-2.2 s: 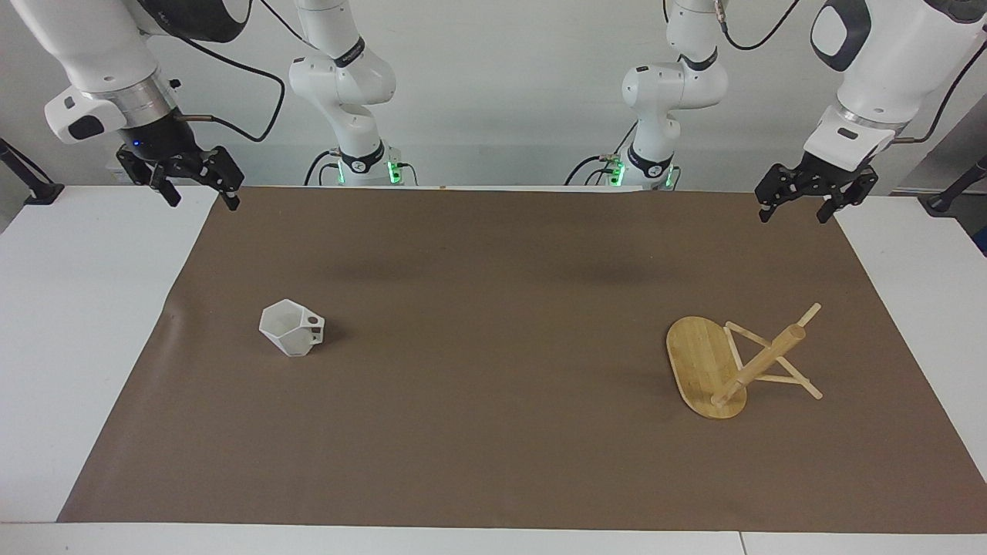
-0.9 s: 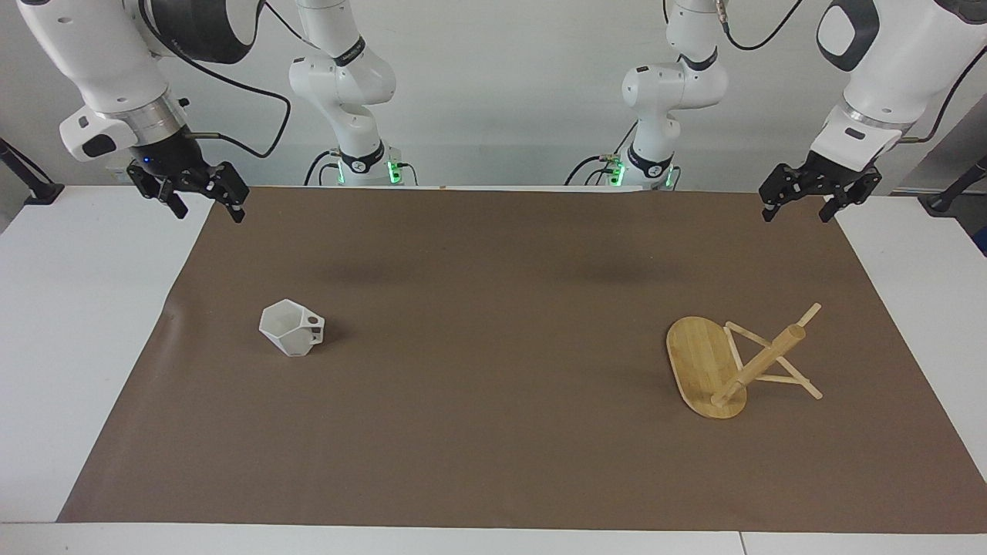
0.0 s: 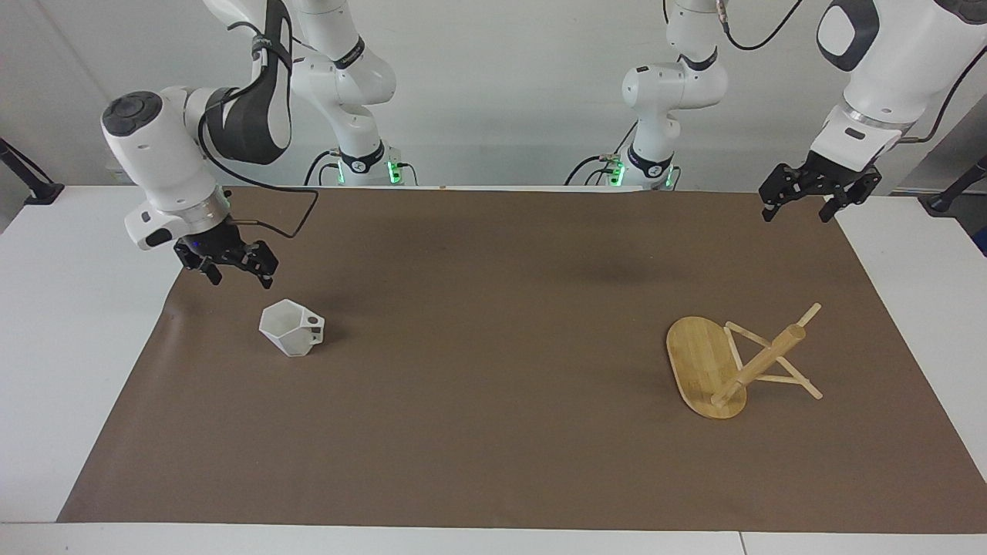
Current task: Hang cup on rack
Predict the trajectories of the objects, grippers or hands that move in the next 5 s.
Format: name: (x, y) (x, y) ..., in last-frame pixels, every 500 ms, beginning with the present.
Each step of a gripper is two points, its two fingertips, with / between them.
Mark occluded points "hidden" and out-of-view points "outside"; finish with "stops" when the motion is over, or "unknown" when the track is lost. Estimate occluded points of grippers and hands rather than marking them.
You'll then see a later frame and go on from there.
white hexagonal cup: (291, 327) (291, 327) (291, 327) (291, 327) (290, 327) (285, 321) (295, 296) (345, 265) (431, 230) (501, 192) (541, 175)
left gripper: (216, 282)/(268, 287) (230, 305)/(279, 308) (238, 316)/(285, 318) (251, 319)/(276, 321) (258, 320)/(268, 322) (254, 313)/(263, 315) (261, 288)/(269, 289) (308, 259)/(317, 259) (394, 230)/(401, 228) (465, 200)/(472, 196) (507, 188)/(513, 183)
right gripper: (768, 220)/(825, 220) (768, 220)/(825, 220) (768, 220)/(825, 220) (768, 220)/(825, 220) (768, 220)/(825, 220) (768, 220)/(825, 220) (768, 220)/(825, 220) (768, 220)/(825, 220) (771, 220)/(829, 220) (760, 215)/(817, 227) (734, 206)/(787, 238)

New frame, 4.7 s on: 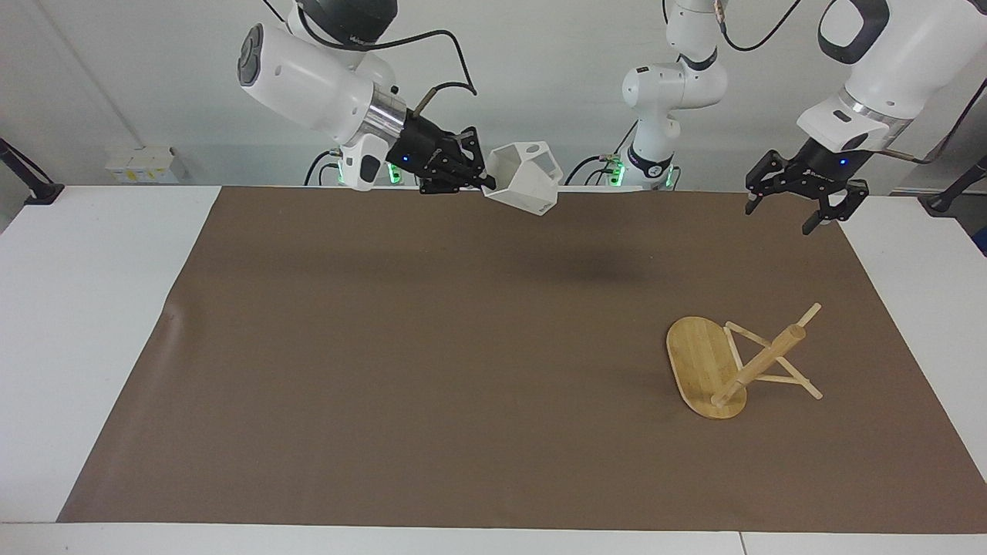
white hexagonal cup: (523, 177) (555, 173) (582, 170) (592, 179) (601, 183) stops
left gripper: (487, 188)/(493, 183) (521, 187)/(527, 183) (548, 183)/(554, 179) (558, 190)/(566, 185) (566, 191)/(573, 186) stops
right gripper: (748, 213)/(805, 233) (722, 201)/(772, 241) (694, 196)/(735, 241) (666, 182)/(695, 229) (641, 174)/(662, 223) (623, 167)/(638, 220) (616, 164)/(630, 218) (613, 162)/(627, 217) (611, 162)/(622, 215) stops

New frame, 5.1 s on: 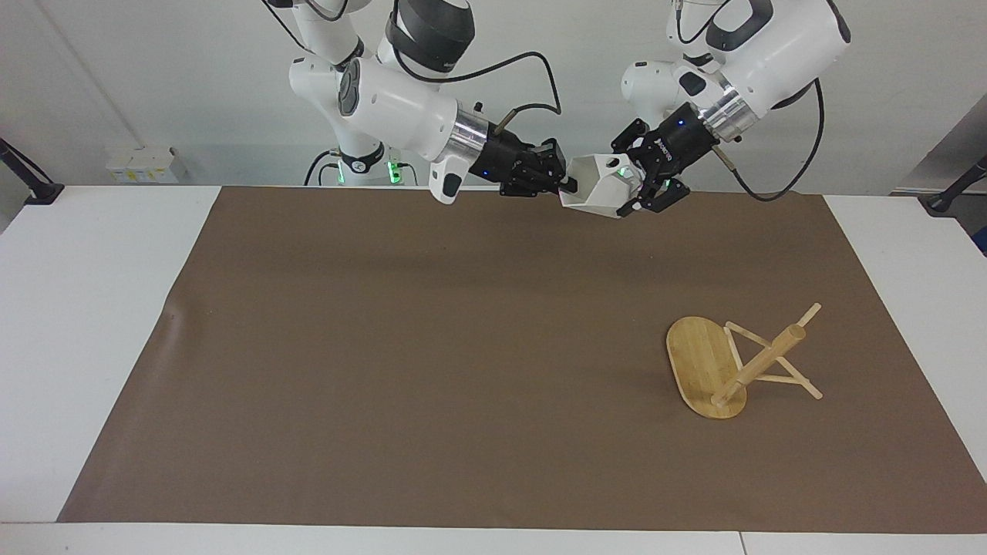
white hexagonal cup: (600, 185) (602, 187) (610, 204) (628, 230) (642, 269) (656, 302) (664, 323) (684, 333) (700, 335) (712, 340) (724, 344)
left gripper: (566, 193)/(577, 187) (550, 199)/(587, 173) (526, 219)/(570, 193) (431, 272)/(479, 247) (306, 281)/(365, 266) (236, 265)/(296, 257) (208, 235)/(267, 232) (201, 215)/(259, 216) stops
right gripper: (611, 166)/(618, 214) (611, 168)/(622, 216) (616, 184)/(633, 232) (630, 210)/(656, 249) (637, 249)/(670, 279) (645, 282)/(684, 305) (646, 302)/(690, 317) (659, 314)/(708, 321) (671, 317)/(722, 321) (682, 323)/(733, 323) (692, 329)/(742, 324)

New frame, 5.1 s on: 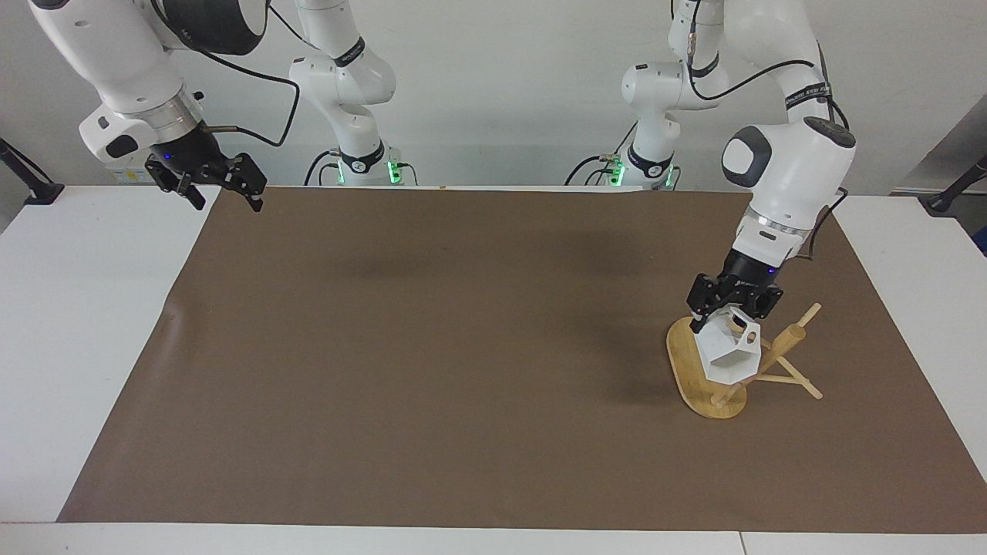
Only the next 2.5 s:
white hexagonal cup: (728, 345) (733, 347) (737, 363) stops
left gripper: (200, 208)/(258, 210) (199, 210)/(256, 211) (177, 211)/(236, 216) stops
right gripper: (696, 330)/(745, 324) (700, 331)/(748, 324) (691, 323)/(742, 323) (702, 271)/(757, 277) (711, 224)/(768, 230) (726, 210)/(786, 214)

